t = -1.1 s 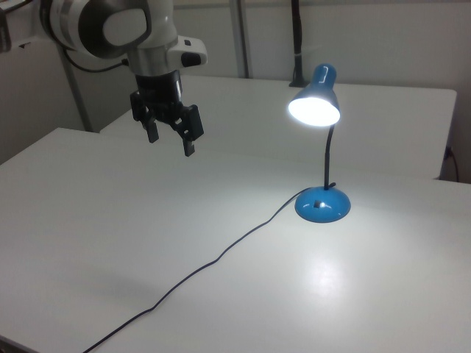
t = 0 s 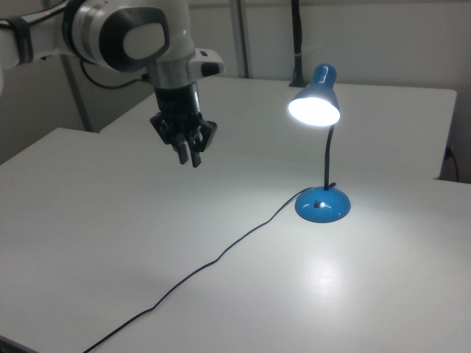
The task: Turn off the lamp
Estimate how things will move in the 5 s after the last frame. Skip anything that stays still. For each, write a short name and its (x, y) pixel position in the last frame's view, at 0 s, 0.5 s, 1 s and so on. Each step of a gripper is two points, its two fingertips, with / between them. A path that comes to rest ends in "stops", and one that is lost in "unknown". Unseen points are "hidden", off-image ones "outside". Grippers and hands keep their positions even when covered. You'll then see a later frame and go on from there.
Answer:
gripper: (198, 165)/(187, 162) (252, 179)/(251, 179) (298, 200)/(298, 200) (318, 206)/(317, 206) (320, 203)/(320, 203) (320, 207)/(319, 207) (320, 208)/(320, 208) (320, 209)/(320, 209) (305, 198)/(305, 198) (218, 163)/(210, 161) (189, 147)/(161, 140)

